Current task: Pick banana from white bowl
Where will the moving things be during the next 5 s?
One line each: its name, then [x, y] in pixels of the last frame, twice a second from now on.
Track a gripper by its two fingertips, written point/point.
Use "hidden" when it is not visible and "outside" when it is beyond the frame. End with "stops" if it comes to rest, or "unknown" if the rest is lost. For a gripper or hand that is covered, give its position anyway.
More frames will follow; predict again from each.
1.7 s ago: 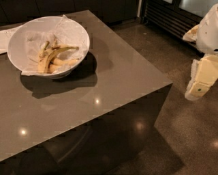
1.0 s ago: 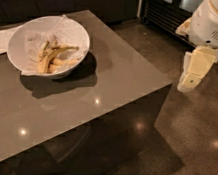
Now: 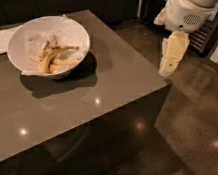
robot gripper: [163, 74]/[155, 23] [150, 62]/[140, 11] [138, 55]/[125, 5] [129, 52]/[114, 2] [119, 46]/[107, 0] [104, 42]/[89, 0] [96, 39]/[81, 0] [87, 37]/[73, 0] [72, 35]/[56, 0] [72, 40]/[53, 8] [73, 45]/[50, 15]

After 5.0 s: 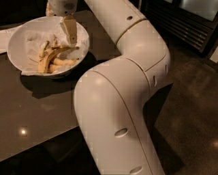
robot gripper: [73, 45]/[50, 15] [70, 46]/[50, 20] [67, 46]/[50, 25] [65, 47]/[50, 30] [66, 48]/[51, 31] [67, 50]/[53, 33] [66, 52]/[52, 36] [67, 54]/[54, 38] [69, 56]/[56, 41] [71, 57]/[59, 42] [72, 57]/[60, 43]

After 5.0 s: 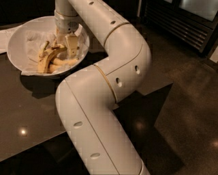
spotted yellow banana: [52, 55] [52, 55] [52, 55] [52, 55] [52, 56] [51, 56] [51, 56] [50, 52] [48, 51] [47, 50] [46, 49]
robot gripper: [72, 57]/[60, 43] [70, 57]/[57, 43] [69, 58]/[56, 44] [68, 57]/[56, 45] [66, 56]/[57, 46] [65, 54]/[60, 47] [66, 53]/[61, 47] [64, 48]/[59, 41] [62, 46]/[57, 39] [60, 45]/[56, 38] [60, 44]/[56, 37]

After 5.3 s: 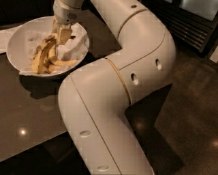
spotted yellow banana: [46, 49] [46, 48] [47, 46] [47, 46] [47, 45] [48, 43] [50, 41] [51, 38] [51, 36] [52, 38] [52, 42]
robot gripper: [60, 44]/[57, 36] [61, 43]/[57, 35] [62, 42]/[58, 33] [63, 42]/[59, 32] [64, 42]/[60, 32] [63, 39]/[59, 29] [65, 35]/[61, 25] [66, 33]/[62, 22] [66, 31]/[62, 21] [67, 34]/[63, 22] [68, 39]/[64, 27]

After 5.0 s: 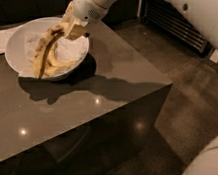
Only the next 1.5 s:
spotted yellow banana: [52, 42] [57, 43] [66, 46] [72, 47]
robot gripper: [68, 39]/[64, 27] [74, 42]/[70, 29] [84, 46]/[81, 32] [91, 49]/[88, 34]

